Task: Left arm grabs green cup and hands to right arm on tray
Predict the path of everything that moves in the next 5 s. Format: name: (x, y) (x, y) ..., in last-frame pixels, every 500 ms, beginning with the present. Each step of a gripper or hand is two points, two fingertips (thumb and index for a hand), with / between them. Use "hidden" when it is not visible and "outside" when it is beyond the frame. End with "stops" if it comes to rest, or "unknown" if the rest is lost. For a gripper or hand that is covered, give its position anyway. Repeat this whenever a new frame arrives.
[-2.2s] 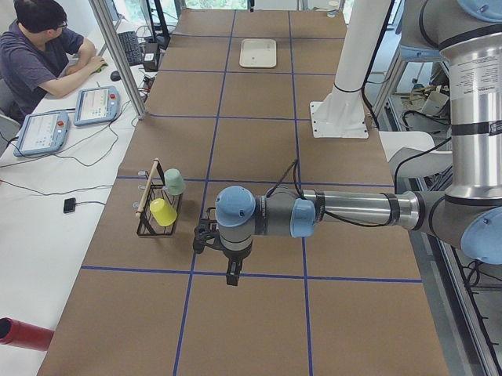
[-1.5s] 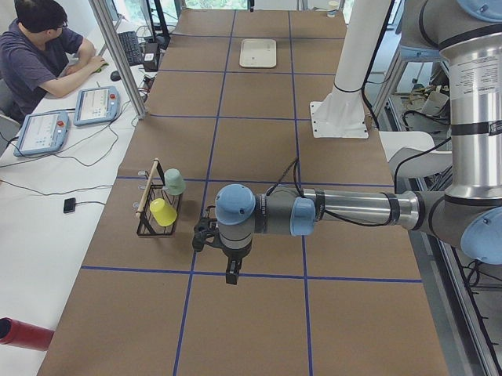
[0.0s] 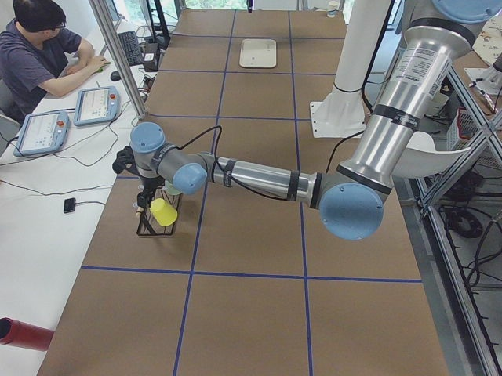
pale green cup: (174, 182) (174, 182) (174, 182) (174, 182) (174, 182) (174, 182) (174, 179) (175, 172) (177, 155) (181, 142) (185, 131)
person's right hand: (100, 58)/(107, 61) (87, 49)/(95, 53) (76, 46)/(84, 49) (68, 48)/(74, 49) (68, 49)/(74, 49) (68, 50)/(74, 49) (69, 51)/(75, 50) (69, 51)/(76, 50) (70, 48)/(77, 47) (70, 49)/(76, 49) (69, 52)/(75, 54)
robot's left gripper: (149, 207)/(162, 186) (149, 180)/(160, 162) (160, 175)/(169, 158) (167, 182)/(175, 166) (170, 184)/(179, 168) (171, 186)/(179, 170) (171, 184)/(178, 172) (171, 178)/(177, 167) (175, 159)/(182, 147) (177, 145)/(184, 134) (184, 137)/(189, 124)

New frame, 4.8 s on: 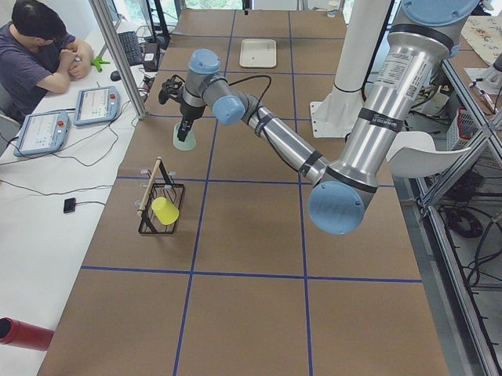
pale green cup: (184, 137) (188, 119) (201, 99) (215, 85) hidden hidden hidden (260, 22) stops
robot's left gripper: (181, 141)/(187, 128) (187, 126)/(189, 112) (201, 107)/(200, 91) (225, 87)/(224, 71) (245, 70)/(243, 55) (255, 64)/(251, 49) (262, 48)/(256, 33) (262, 36)/(255, 21) (262, 33)/(254, 19) (263, 36)/(255, 22) (265, 37)/(257, 23)
robot's right gripper: (245, 15)/(243, 10) (235, 14)/(235, 11) (227, 16)/(230, 18) (228, 16)/(230, 21) (233, 16)/(235, 24) (245, 15)/(244, 28) (251, 8)/(250, 25) outside/(256, 19) outside/(258, 16) outside/(256, 16) outside/(255, 19)

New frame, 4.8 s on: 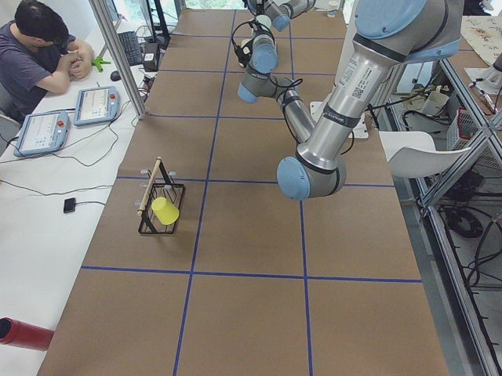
pale green cup: (263, 23) (264, 22) (265, 21) (265, 20) (264, 20) (261, 21) (258, 23) (256, 25) (247, 31) (240, 37) (236, 42)
robot's left gripper: (264, 37)/(256, 23) (266, 36)/(258, 22) (266, 35)/(259, 20) (266, 34)/(259, 20) (266, 34)/(259, 20) (267, 34)/(259, 20) (266, 34)/(258, 15) (264, 40)/(256, 18) (258, 61)/(252, 38) (243, 83)/(239, 61) (228, 106)/(227, 85)
robot's right gripper: outside/(255, 18) outside/(255, 22) (253, 0)/(256, 23) (253, 3)/(256, 23) (253, 8)/(255, 19) (254, 8)/(255, 19) (257, 18)/(257, 18) (255, 19)/(255, 20) (244, 25)/(244, 26) (233, 39)/(233, 39) (230, 44)/(230, 45)

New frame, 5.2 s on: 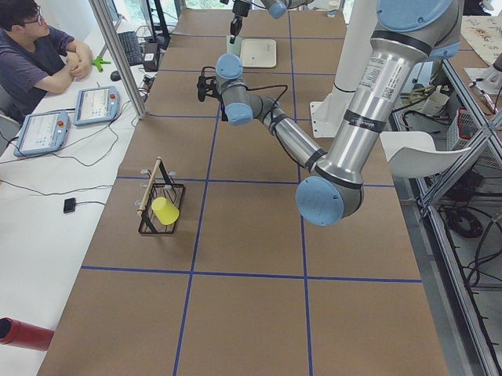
pale green cup: (234, 45) (237, 41) (241, 36) (246, 31) (248, 36) (251, 41) (253, 47) stops
robot's left gripper: (224, 119)/(225, 99) (209, 155)/(216, 137) (200, 188)/(212, 170) (194, 230)/(207, 209) (198, 268)/(207, 242) (202, 276)/(209, 249) (202, 277)/(210, 250) (203, 277)/(210, 250) (209, 279)/(215, 251) (220, 282)/(225, 254) (225, 271)/(232, 243)
robot's right gripper: (231, 44)/(231, 44) (235, 42)/(235, 42) (240, 34)/(240, 33) (245, 34)/(245, 33) (248, 38)/(248, 38) (250, 43)/(250, 43) (253, 47)/(253, 45) (253, 44)/(252, 38) (252, 29)/(250, 21) (252, 12)/(248, 5) (256, 7)/(252, 1)

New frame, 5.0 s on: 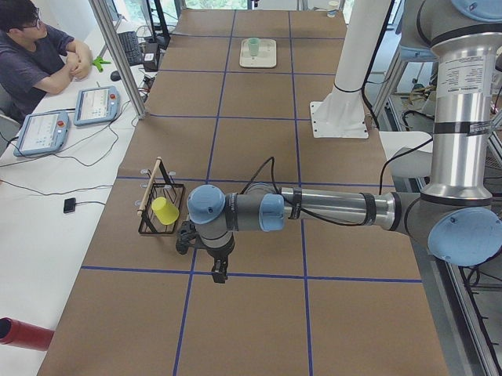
person's right hand: (71, 54)/(78, 56) (72, 54)/(78, 56) (72, 54)/(78, 56) (72, 53)/(78, 56) (72, 50)/(78, 52) (72, 46)/(78, 48) (72, 43)/(79, 44) (86, 49)/(93, 52) (100, 56)/(107, 59) stops
robot's left gripper: (225, 270)/(232, 242) (229, 260)/(237, 233) (232, 262)/(240, 235) (233, 264)/(240, 236) (236, 266)/(243, 238) (236, 266)/(243, 238) (236, 266)/(243, 239) (235, 270)/(243, 242) stops

